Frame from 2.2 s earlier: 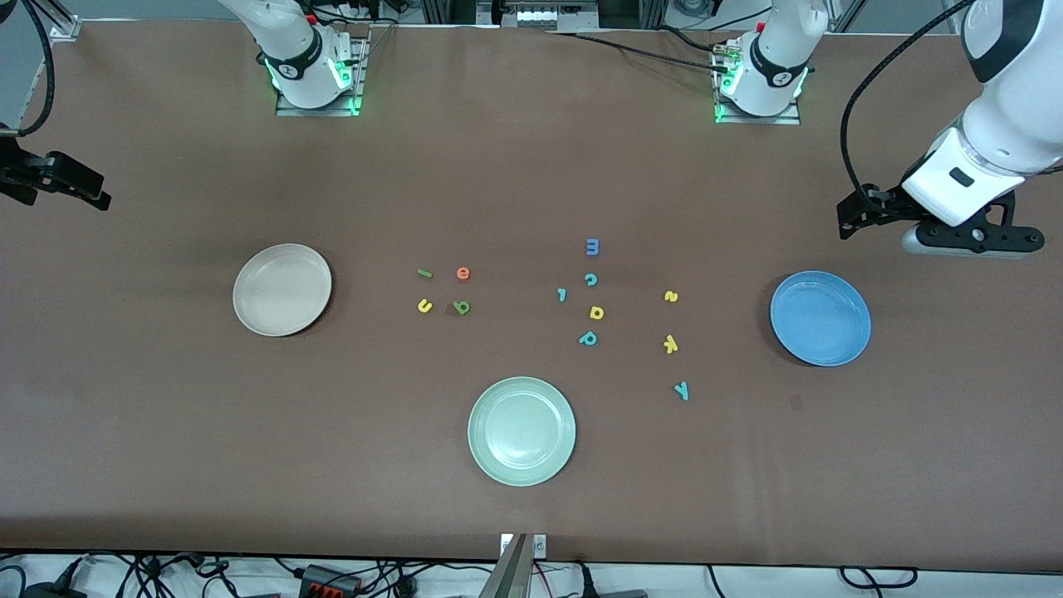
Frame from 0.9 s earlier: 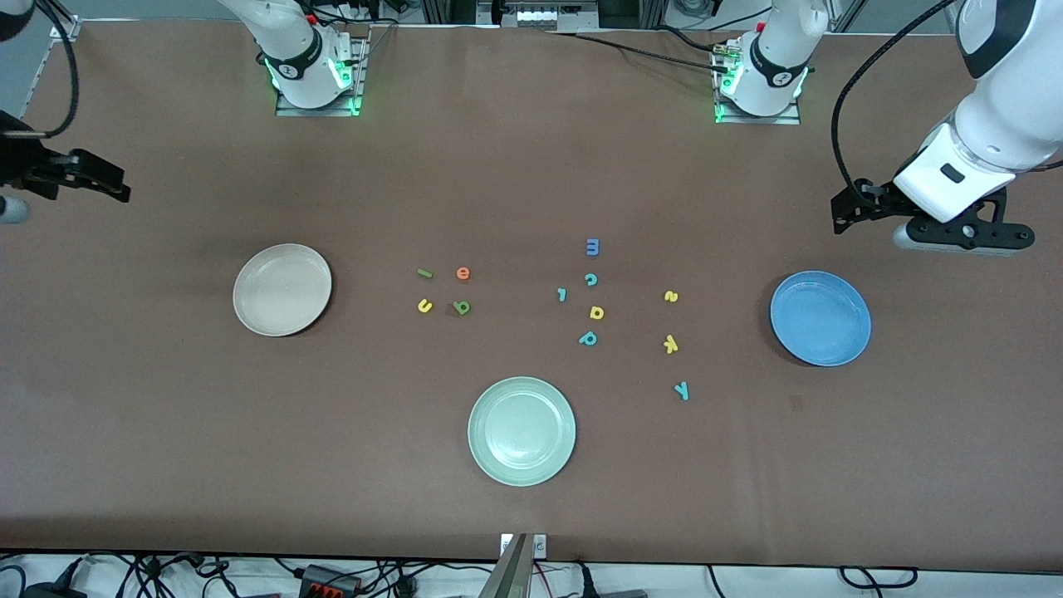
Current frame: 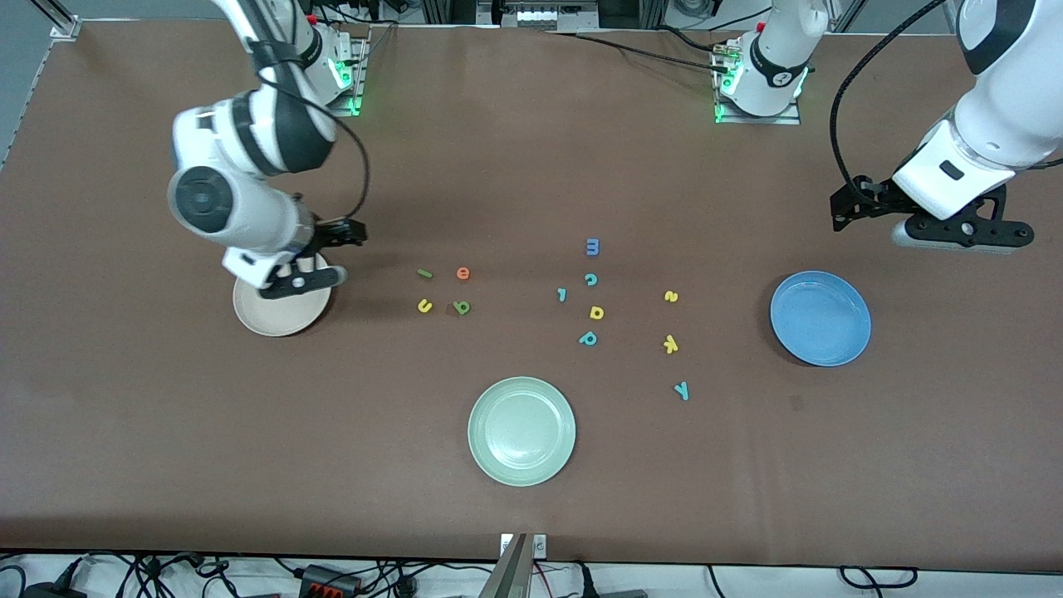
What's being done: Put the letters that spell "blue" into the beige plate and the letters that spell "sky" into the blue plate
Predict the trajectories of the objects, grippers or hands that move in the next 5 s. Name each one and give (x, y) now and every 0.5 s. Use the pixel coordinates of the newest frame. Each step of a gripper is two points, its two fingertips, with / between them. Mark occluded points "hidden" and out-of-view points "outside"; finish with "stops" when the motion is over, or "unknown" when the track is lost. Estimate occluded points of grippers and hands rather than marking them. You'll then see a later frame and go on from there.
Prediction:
robot's left gripper: (837, 226)/(901, 231) (838, 226)/(903, 231) (838, 226)/(902, 231) (838, 226)/(903, 231) (838, 227)/(902, 232) (837, 227)/(902, 232) (785, 255)/(843, 262) (705, 306)/(755, 308) (662, 341)/(705, 337) (649, 344)/(687, 336) (659, 351)/(673, 348)
robot's right gripper: (307, 252)/(354, 242) (377, 268)/(419, 254) (387, 277)/(427, 259) (394, 279)/(433, 261) (396, 279)/(431, 262) (400, 284)/(430, 261) (415, 284)/(437, 262) (417, 284)/(431, 269) (422, 278)/(425, 275) (335, 297)/(339, 295) (278, 281)/(283, 279)

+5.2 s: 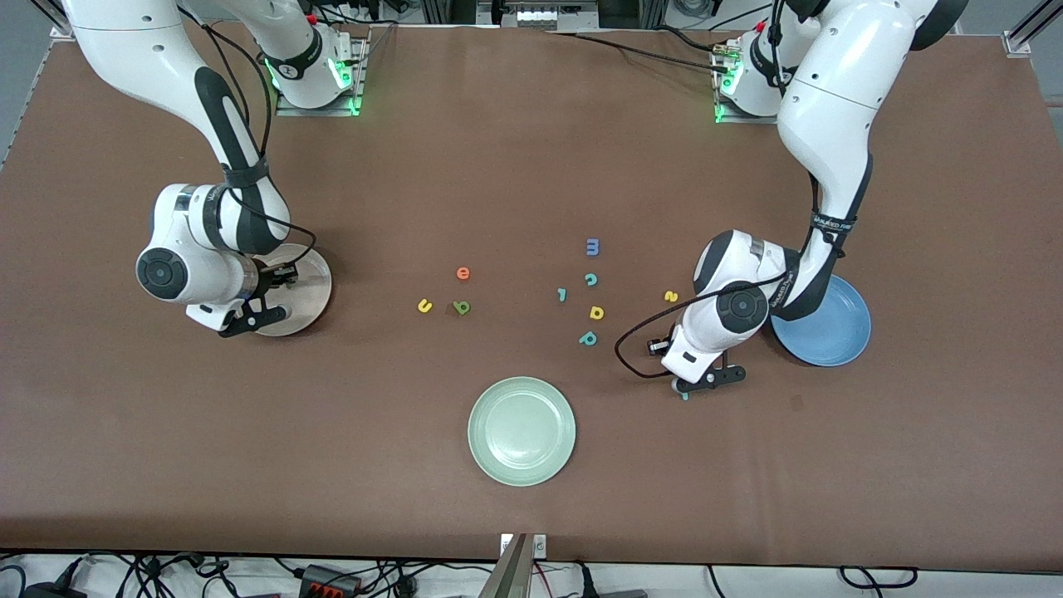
robot's left gripper: (661, 351)/(674, 348) (662, 350)/(673, 347) (696, 341)/(708, 340) (793, 332)/(805, 332) (799, 317)/(824, 317) (728, 295)/(773, 300) (659, 289)/(701, 297) (651, 289)/(689, 299) (663, 295)/(679, 299) (705, 293)/(718, 295) (790, 300)/(804, 301)
robot's right gripper: (276, 284)/(289, 280) (316, 294)/(361, 287) (402, 309)/(445, 297) (436, 319)/(470, 304) (451, 314)/(478, 301) (455, 313)/(475, 302) (458, 313)/(469, 308) (403, 323)/(415, 318) (285, 296)/(298, 295) (296, 280)/(312, 279) (317, 285)/(360, 278)

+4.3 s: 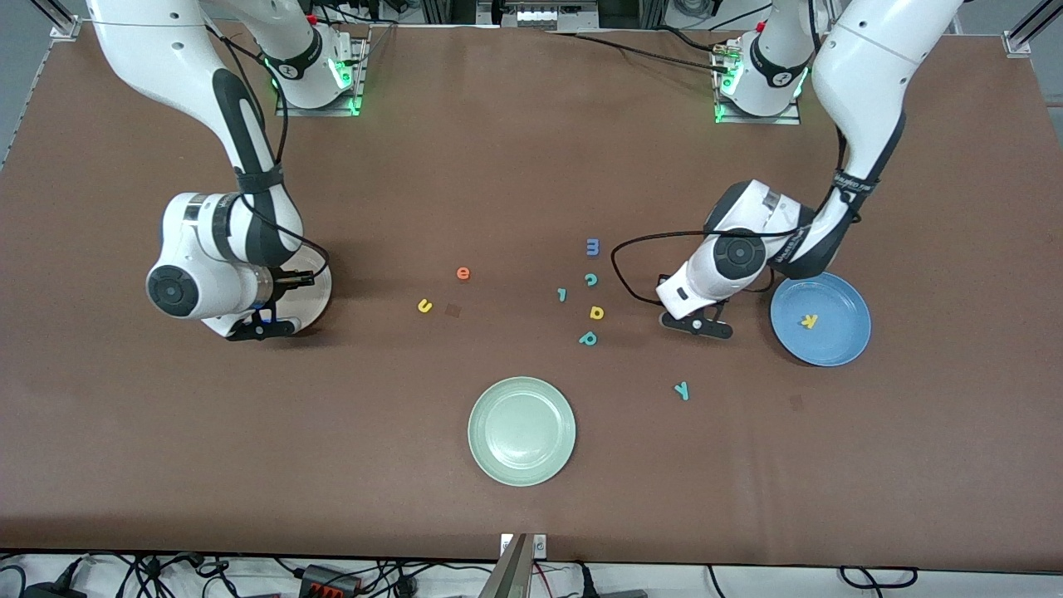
robot's left gripper: (676, 295)/(688, 297) (759, 299)/(774, 301) (803, 297)/(818, 298) (774, 305)/(817, 311) (716, 336)/(763, 350) (681, 378)/(726, 384) (658, 387)/(703, 387) (660, 385)/(692, 385) (669, 386)/(681, 386) (700, 393)/(712, 392) (777, 344)/(790, 344)
robot's right gripper: (294, 281)/(306, 280) (289, 282)/(323, 278) (382, 281)/(425, 272) (439, 269)/(480, 271) (451, 273)/(481, 277) (459, 275)/(476, 277) (462, 277)/(474, 278) (371, 293)/(384, 293) (279, 283)/(292, 282) (257, 289)/(271, 287) (261, 316)/(303, 308)

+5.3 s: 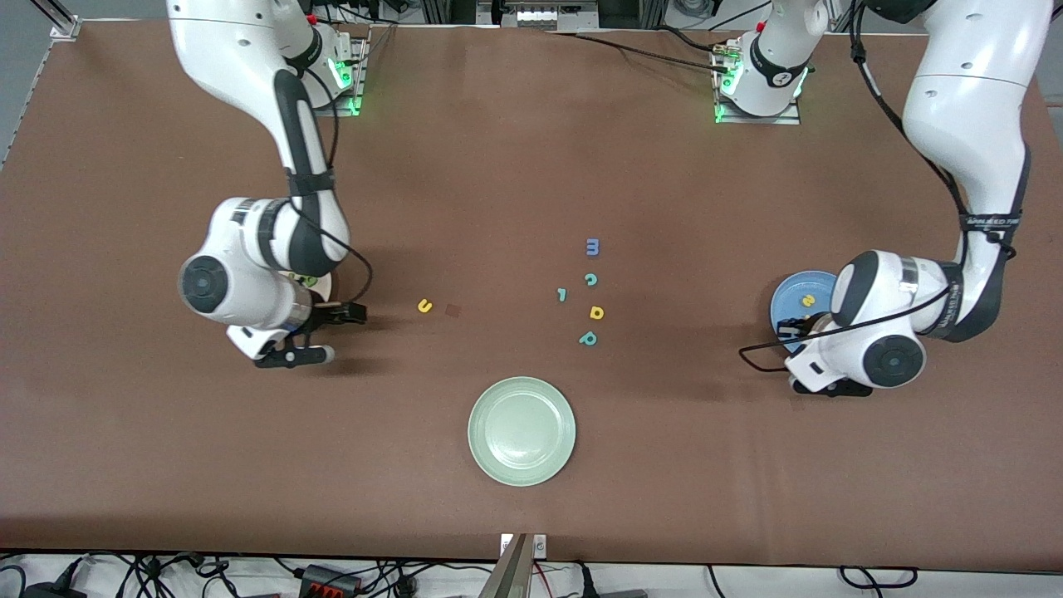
yellow letter u: (425, 306) (425, 306) hidden hidden hidden hidden hidden hidden hidden hidden (266, 277)
robot's left gripper: (793, 323)/(806, 323) (820, 311)/(836, 312) (808, 309)/(857, 316) (836, 306)/(895, 314) (872, 286)/(937, 295) (871, 263)/(936, 271) (857, 250)/(921, 254) (859, 242)/(923, 245) (859, 242)/(922, 244) (858, 241)/(922, 243) (860, 233)/(924, 235)
robot's right gripper: (319, 323)/(362, 320) (370, 305)/(409, 320) (399, 304)/(436, 324) (409, 305)/(437, 321) (418, 309)/(434, 317) (420, 307)/(438, 316) (426, 308)/(436, 314) (390, 308)/(401, 312) (301, 292)/(313, 293) (269, 279)/(286, 280) (246, 291)/(290, 294)

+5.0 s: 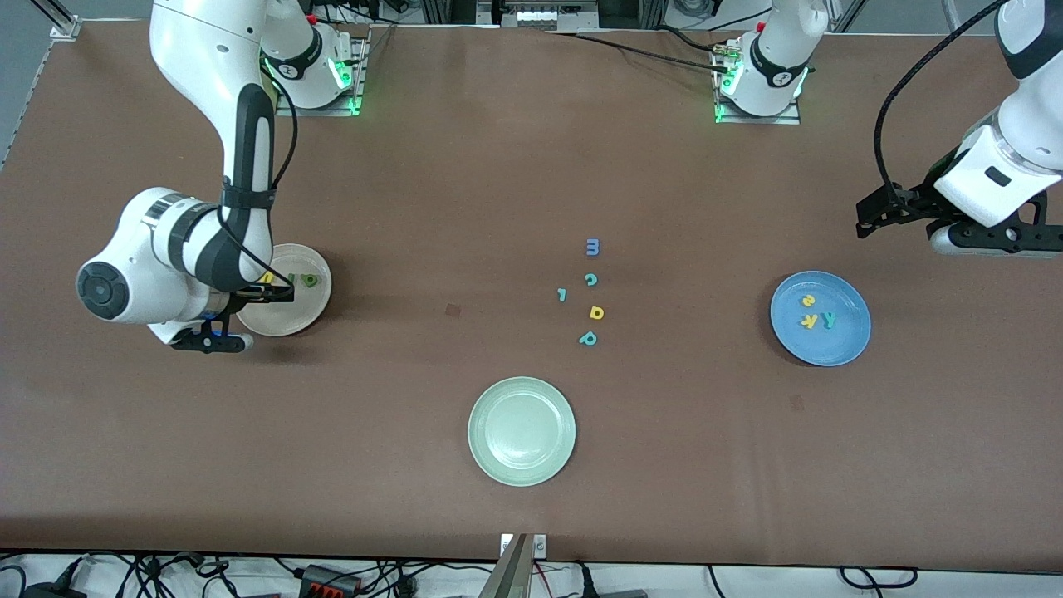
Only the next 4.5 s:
robot's right gripper: (246, 291)/(290, 294) (228, 309)/(274, 311) (227, 318)/(278, 320) (141, 301)/(203, 300) (50, 251)/(114, 256) (47, 241)/(112, 247) (57, 220)/(121, 225) stops

